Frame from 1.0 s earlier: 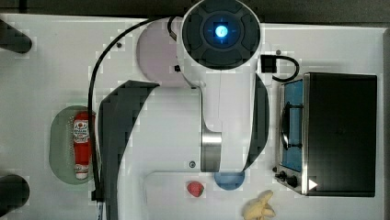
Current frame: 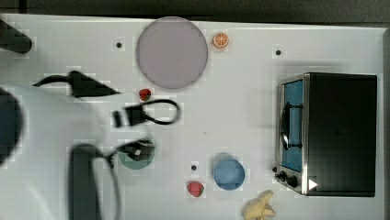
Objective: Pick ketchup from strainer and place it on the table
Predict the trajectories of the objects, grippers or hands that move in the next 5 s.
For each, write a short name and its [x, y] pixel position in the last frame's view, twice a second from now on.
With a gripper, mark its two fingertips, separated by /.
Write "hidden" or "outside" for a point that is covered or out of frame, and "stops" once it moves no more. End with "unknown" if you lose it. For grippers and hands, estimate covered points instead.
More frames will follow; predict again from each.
red ketchup bottle: hidden [85, 143] [85, 143] [85, 143] [85, 143] [85, 142] [85, 141] [103, 130] [126, 116] [149, 102] hidden
gripper: [143, 144]/[105, 124] [90, 145]/[52, 137] [65, 153]/[29, 152] [82, 148]/[50, 148] [85, 152]/[56, 152] [97, 148]/[72, 146] [90, 142]/[72, 141] [85, 147]/[65, 144] [72, 133]/[49, 130] [137, 109]/[115, 105] [234, 103]/[213, 93]

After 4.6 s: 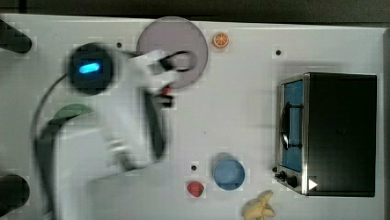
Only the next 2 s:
gripper: [166, 101]/[143, 95] [249, 110]/[229, 100] [241, 129]/[223, 121] [220, 132]/[203, 125] [225, 132]/[200, 123]

